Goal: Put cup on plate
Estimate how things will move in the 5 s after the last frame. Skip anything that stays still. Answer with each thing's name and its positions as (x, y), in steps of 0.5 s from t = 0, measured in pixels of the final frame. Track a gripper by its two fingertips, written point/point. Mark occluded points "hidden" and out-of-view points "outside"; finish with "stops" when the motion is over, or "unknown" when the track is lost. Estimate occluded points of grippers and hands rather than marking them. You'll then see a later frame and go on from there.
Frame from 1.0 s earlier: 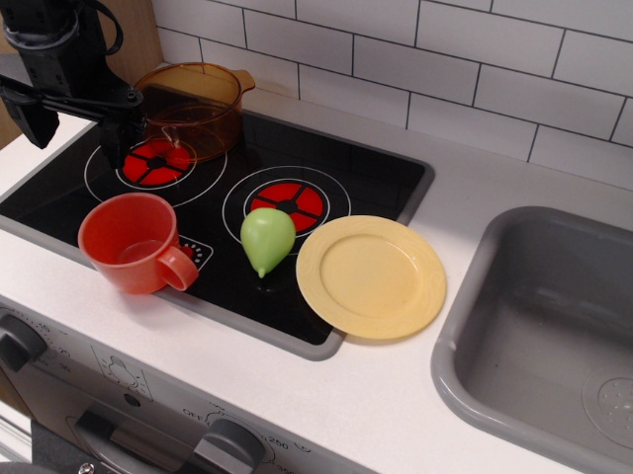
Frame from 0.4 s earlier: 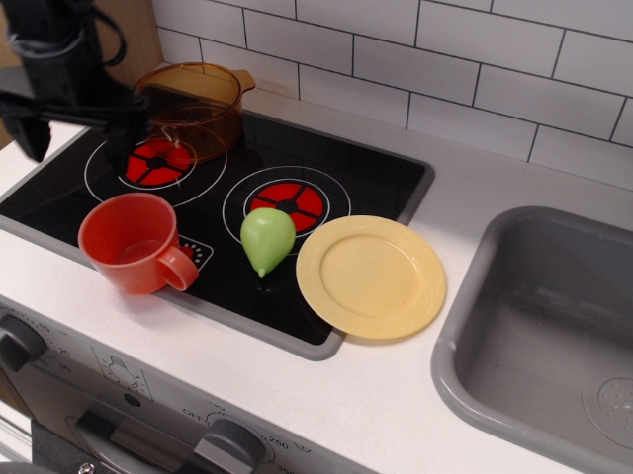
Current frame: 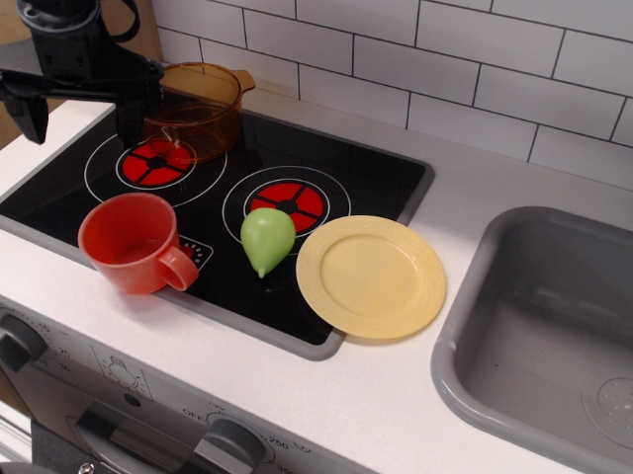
red cup: (135, 244) (135, 244) (135, 244) (135, 244) (135, 244) (135, 244) (135, 243) (158, 223) (196, 194) (300, 199) (372, 212)
black robot gripper: (38, 142)/(129, 147) (50, 198)/(153, 187) (76, 272)/(185, 241) (107, 293)/(207, 244) (139, 315)/(228, 247) (154, 320)/(219, 274) (177, 312)/(210, 297) (202, 293)/(236, 277) (246, 264)/(282, 244) (348, 277)/(382, 262) (418, 293)/(452, 279)

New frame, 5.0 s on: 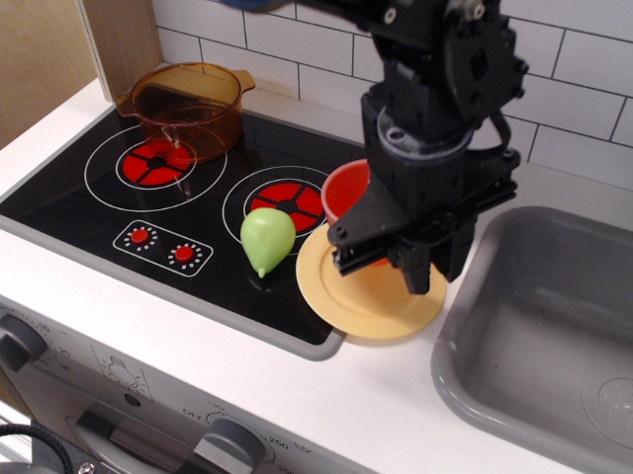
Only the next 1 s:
red cup: (372, 212) (364, 227) (354, 235)
black robot gripper: (418, 293)/(452, 279) (410, 304)/(442, 290) (398, 309)/(429, 295)

